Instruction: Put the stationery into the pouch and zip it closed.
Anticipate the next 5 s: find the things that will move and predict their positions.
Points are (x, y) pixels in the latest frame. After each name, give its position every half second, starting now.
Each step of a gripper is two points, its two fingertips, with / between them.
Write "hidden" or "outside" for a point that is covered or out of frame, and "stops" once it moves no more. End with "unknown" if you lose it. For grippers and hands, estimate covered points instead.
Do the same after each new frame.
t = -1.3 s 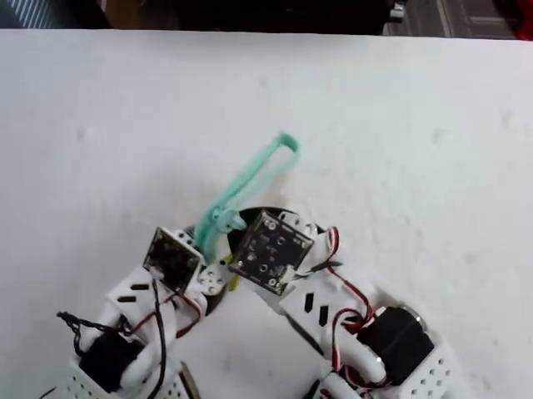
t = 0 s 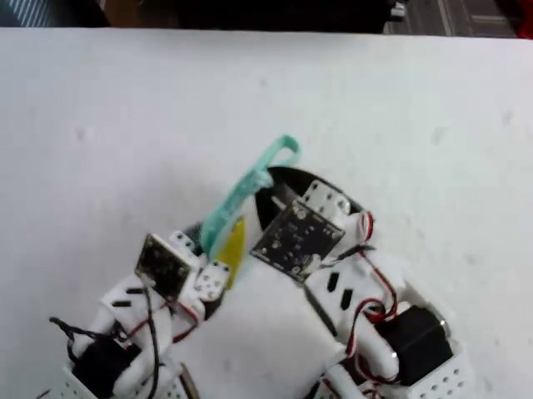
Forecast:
clear pouch with teal zipper: (254, 202) (255, 201) (257, 200) (258, 199) (261, 197) (263, 195) (261, 194) stops
right gripper: (256, 175)/(263, 169) (268, 155)/(275, 149) (281, 135)/(287, 129) (293, 115)/(299, 110) (309, 117)/(315, 113) (326, 120)/(331, 116) (283, 150)/(310, 129) (257, 165)/(297, 137) (257, 156)/(295, 138) (272, 158)/(308, 150) (266, 154)/(284, 148)

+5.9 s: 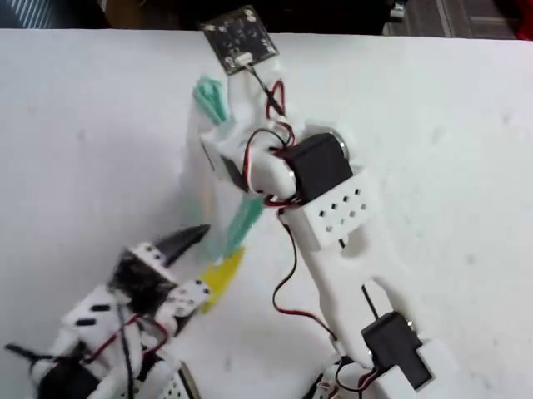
clear pouch with teal zipper: (229, 170) (244, 160) (277, 181) (270, 201) (265, 204) stops
left gripper: (210, 225)/(244, 247) (125, 185)/(163, 181) (122, 179)/(158, 172) (141, 176)/(176, 172) (162, 178)/(184, 180) (155, 176)/(158, 178) (138, 173)/(142, 175) (121, 170)/(126, 172) (111, 177)/(115, 179) (105, 192)/(108, 194) (112, 195)/(115, 198)
right gripper: (247, 145)/(254, 141) (270, 121)/(277, 119) (342, 149)/(349, 148) (340, 184)/(347, 183) (332, 190)/(347, 188) (329, 193)/(371, 187) (340, 176)/(367, 173) (351, 160)/(363, 159) (361, 175)/(367, 174) (370, 211)/(377, 210) (360, 219)/(367, 217)

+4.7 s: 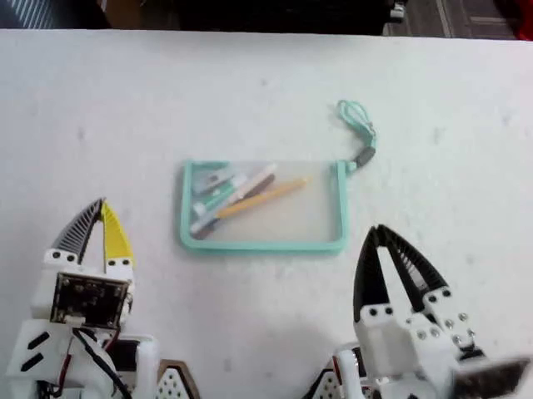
left gripper: (102, 198)/(106, 200) (126, 193)/(129, 195) (150, 214)/(154, 215) (151, 225)/(155, 226) (152, 235)/(157, 237) (152, 249)/(156, 251) (152, 253)/(156, 254) stops
right gripper: (374, 226)/(381, 224) (356, 218)/(364, 217) (327, 194)/(334, 194) (331, 211)/(338, 211) (329, 231)/(336, 231) (323, 254)/(330, 252) (325, 271)/(331, 269) (326, 275)/(331, 273) (326, 276)/(331, 273) (349, 272)/(356, 271) (347, 272)/(354, 271)

